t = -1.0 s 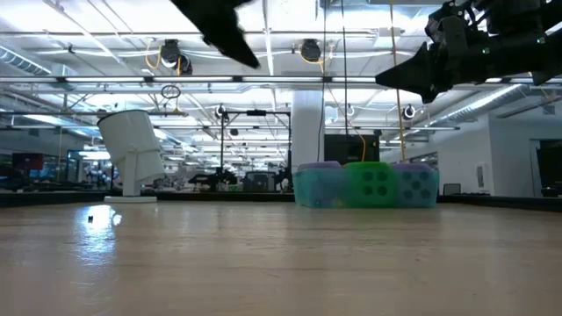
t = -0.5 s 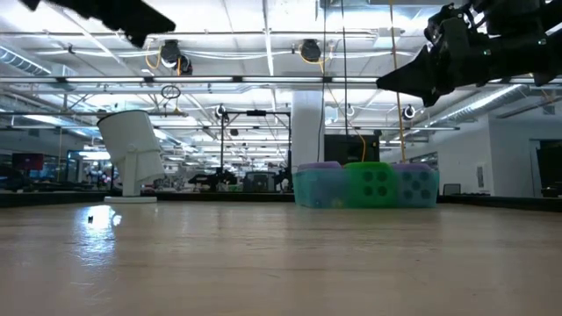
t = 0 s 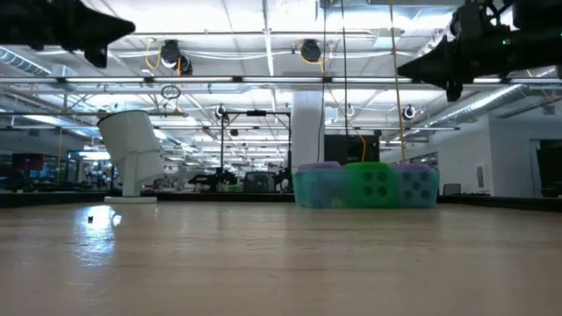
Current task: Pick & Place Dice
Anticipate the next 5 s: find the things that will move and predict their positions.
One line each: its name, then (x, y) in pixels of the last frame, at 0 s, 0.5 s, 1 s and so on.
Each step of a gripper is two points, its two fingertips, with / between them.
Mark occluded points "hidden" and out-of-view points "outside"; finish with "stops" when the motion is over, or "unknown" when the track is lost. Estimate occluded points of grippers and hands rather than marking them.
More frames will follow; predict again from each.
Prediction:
robot's left gripper: (136, 22)/(136, 22) (135, 48)/(135, 48) (142, 79)/(142, 79) (147, 82)/(146, 81) stops
robot's right gripper: (394, 72)/(394, 72) (408, 121)/(408, 121) (407, 116)/(407, 116) (407, 111)/(407, 111) stops

